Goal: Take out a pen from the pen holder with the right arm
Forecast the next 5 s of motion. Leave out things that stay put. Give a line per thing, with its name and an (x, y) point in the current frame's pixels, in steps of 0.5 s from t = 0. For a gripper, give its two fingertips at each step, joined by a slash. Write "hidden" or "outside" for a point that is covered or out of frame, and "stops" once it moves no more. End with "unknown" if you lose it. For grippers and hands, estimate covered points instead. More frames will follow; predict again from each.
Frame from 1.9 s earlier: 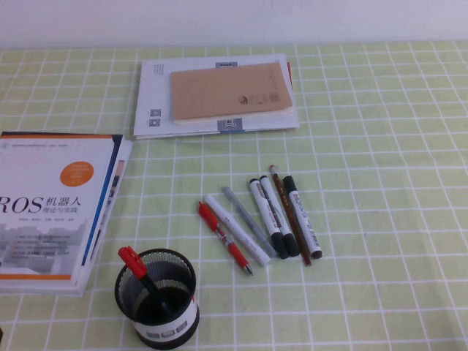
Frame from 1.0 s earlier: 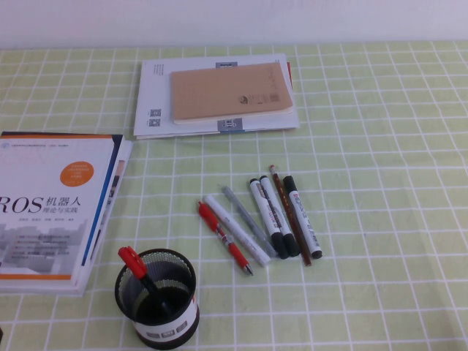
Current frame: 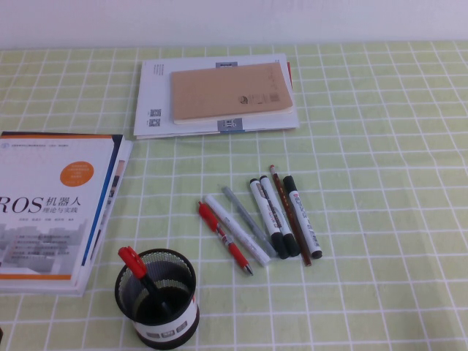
black robot gripper: outside outside outside outside outside (225, 325)/(222, 282) (175, 314)/(172, 274) (126, 302)/(121, 266) (125, 301)/(120, 266) (127, 293)/(125, 262) (132, 279)/(133, 263)

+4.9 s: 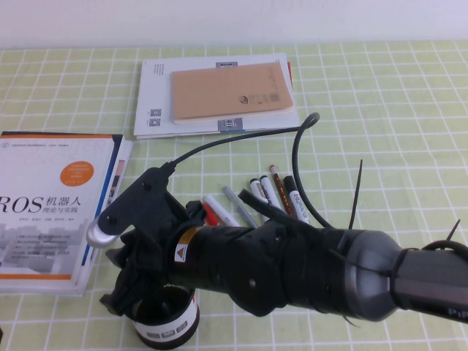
black marker with red caps: (152, 288) (152, 288) (147, 261) (216, 190) (272, 190) (316, 205) (317, 203) (315, 209) (311, 215) stops
black robot gripper: (132, 279)/(133, 263) (132, 279)/(133, 263) (123, 241)/(127, 225) (199, 162)/(204, 147) (258, 154)/(268, 146) (302, 163)/(317, 161) (305, 167)/(319, 165) (301, 174)/(316, 171) (296, 177)/(317, 176) (347, 222)/(359, 207) (413, 277)/(412, 246)

